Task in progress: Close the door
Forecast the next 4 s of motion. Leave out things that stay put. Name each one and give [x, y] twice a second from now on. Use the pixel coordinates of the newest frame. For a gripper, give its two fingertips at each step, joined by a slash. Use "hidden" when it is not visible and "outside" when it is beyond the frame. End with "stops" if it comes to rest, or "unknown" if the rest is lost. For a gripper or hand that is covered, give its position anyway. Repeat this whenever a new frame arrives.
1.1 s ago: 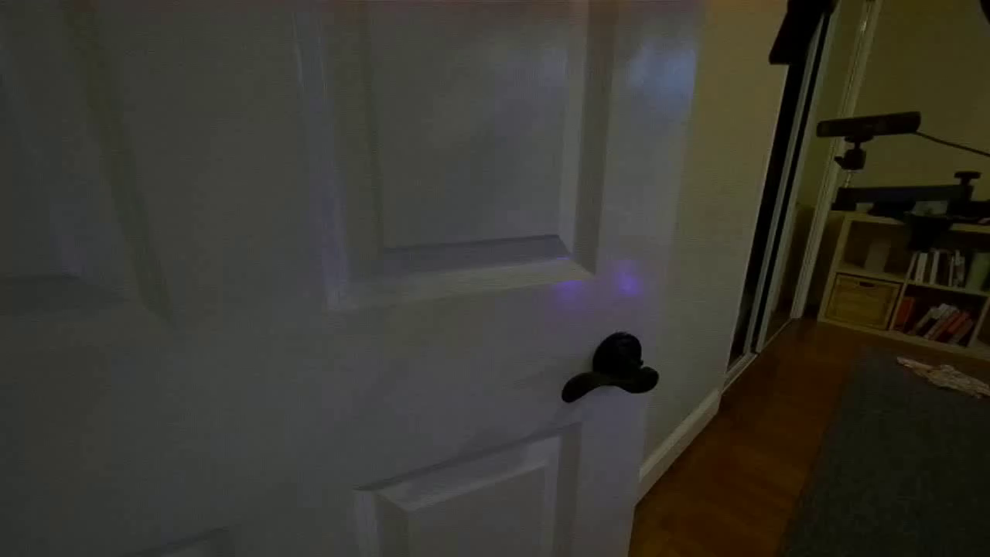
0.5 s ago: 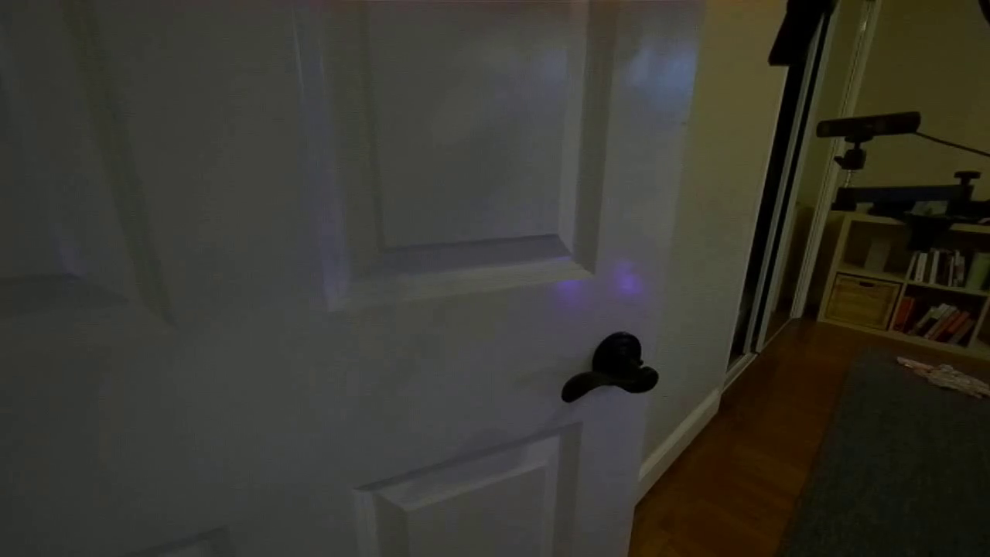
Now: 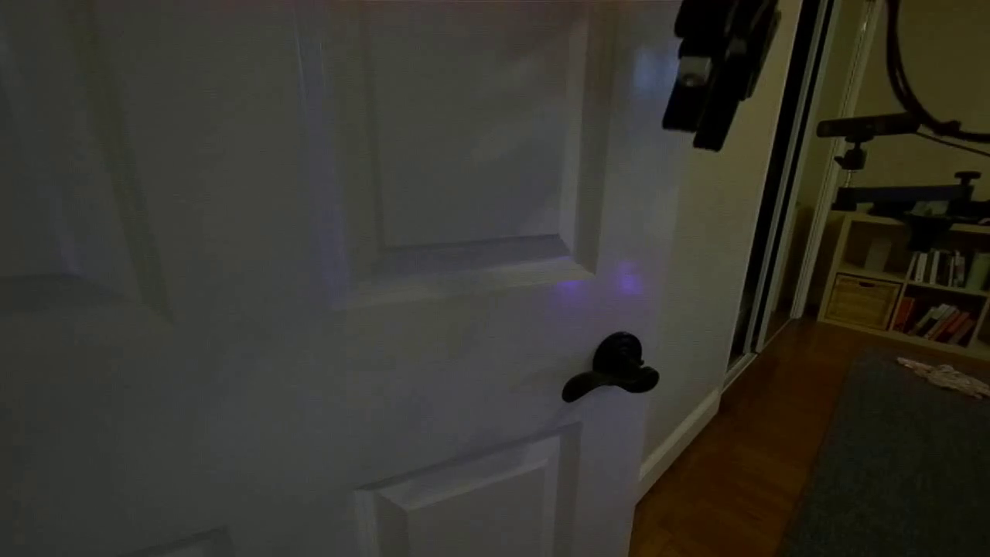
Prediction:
white panelled door with black handle: [334, 274] [334, 274] [329, 274] [311, 274] [288, 274] [273, 275] [267, 276] [261, 277] [257, 277]
black robot gripper: [676, 128]/[707, 149] [609, 190]/[634, 190] [605, 180]/[614, 183] [582, 170]/[590, 173] [540, 164]/[548, 167] [509, 157]/[517, 160] [501, 160]/[511, 163] [495, 164]/[506, 166] [490, 167]/[503, 169]

